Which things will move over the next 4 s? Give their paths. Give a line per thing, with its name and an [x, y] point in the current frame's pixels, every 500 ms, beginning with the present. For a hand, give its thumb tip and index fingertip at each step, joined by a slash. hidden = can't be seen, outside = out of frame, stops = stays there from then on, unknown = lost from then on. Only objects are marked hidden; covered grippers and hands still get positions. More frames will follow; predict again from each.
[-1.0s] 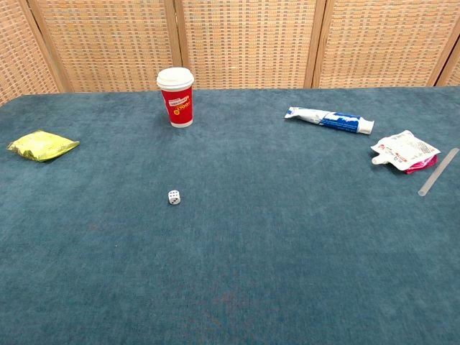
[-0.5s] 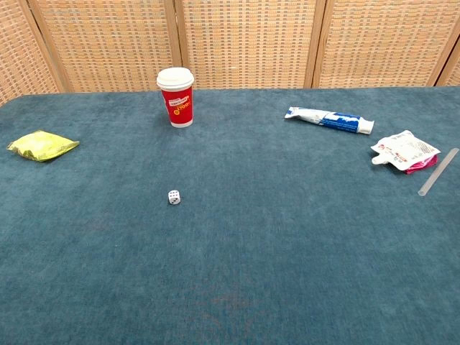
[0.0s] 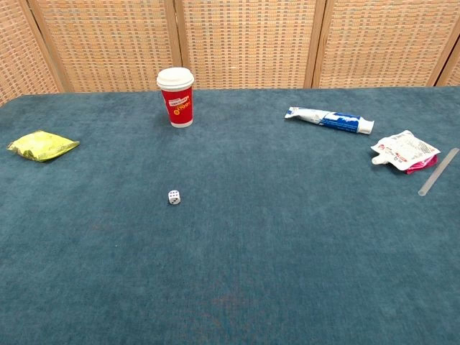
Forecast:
small white die: [174, 197] [174, 197] [174, 197] [174, 197] [174, 197] [173, 198] [174, 182] [179, 137] [199, 147]
five-fingered robot hand: outside [59, 150]/[83, 103] [139, 171]/[152, 150] [165, 197]/[175, 178] [172, 203]/[180, 187] [173, 205]/[180, 193] [176, 189]/[182, 180] [180, 143]/[187, 137] [185, 108]/[202, 68]

